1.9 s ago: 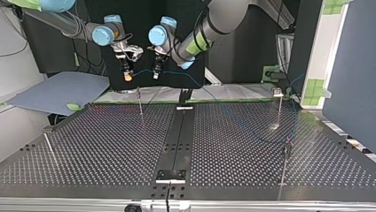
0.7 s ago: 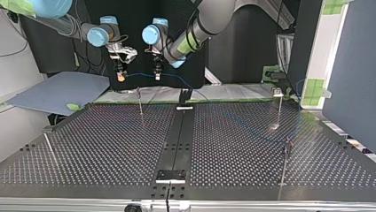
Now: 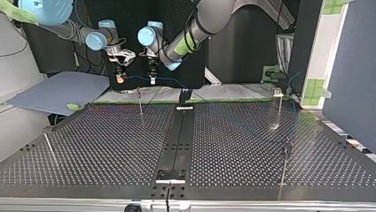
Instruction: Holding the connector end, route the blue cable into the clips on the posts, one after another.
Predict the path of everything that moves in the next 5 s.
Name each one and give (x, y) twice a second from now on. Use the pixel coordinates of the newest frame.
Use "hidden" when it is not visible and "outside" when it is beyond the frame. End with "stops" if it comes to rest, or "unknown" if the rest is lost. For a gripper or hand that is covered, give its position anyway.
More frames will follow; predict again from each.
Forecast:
robot's left gripper: (153, 83) (153, 85) (150, 87) (149, 88) (146, 89) (147, 84) (144, 88) (146, 89) (147, 92) (148, 96) (148, 97)
robot's right gripper: (122, 78) (120, 79) (114, 79) (111, 80) (111, 81) (114, 80) (111, 83) (110, 86) (109, 88) (109, 90) (109, 91)

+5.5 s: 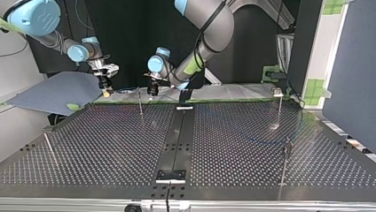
robot's left gripper: (151, 99) (151, 106) (151, 105) (153, 104) (153, 102) (150, 96) (145, 96) (150, 87) (146, 83) stops
robot's right gripper: (109, 93) (106, 99) (106, 101) stops

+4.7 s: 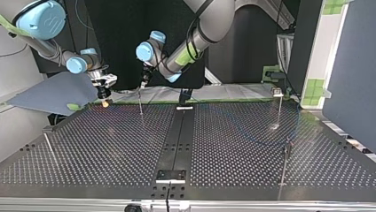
robot's left gripper: (144, 85) (144, 85) (145, 85) (136, 78) (143, 91) (158, 100) (161, 97) (164, 93) (170, 89) (178, 79) (185, 69)

